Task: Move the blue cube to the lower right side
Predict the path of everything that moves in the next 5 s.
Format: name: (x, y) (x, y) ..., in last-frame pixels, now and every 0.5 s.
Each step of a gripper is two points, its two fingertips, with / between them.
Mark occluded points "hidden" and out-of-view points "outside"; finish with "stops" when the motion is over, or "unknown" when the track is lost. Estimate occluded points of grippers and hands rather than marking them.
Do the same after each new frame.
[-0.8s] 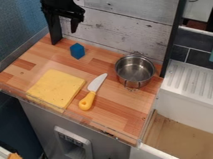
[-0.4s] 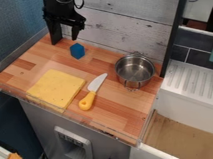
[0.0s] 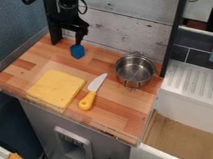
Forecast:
blue cube: (77, 51) (77, 51) (76, 51) (74, 51) (70, 41) (73, 38) (85, 61) (96, 88) (106, 106) (111, 108) (114, 110)
black robot gripper: (57, 39)/(78, 44) (65, 45)/(83, 51) (66, 50)/(81, 55) (65, 54)/(79, 58) (60, 46)/(75, 49) (63, 42)/(80, 47) (74, 64)/(91, 71) (85, 90)/(102, 99) (94, 107)/(111, 117) (98, 107)/(116, 119) (101, 108)/(119, 120)

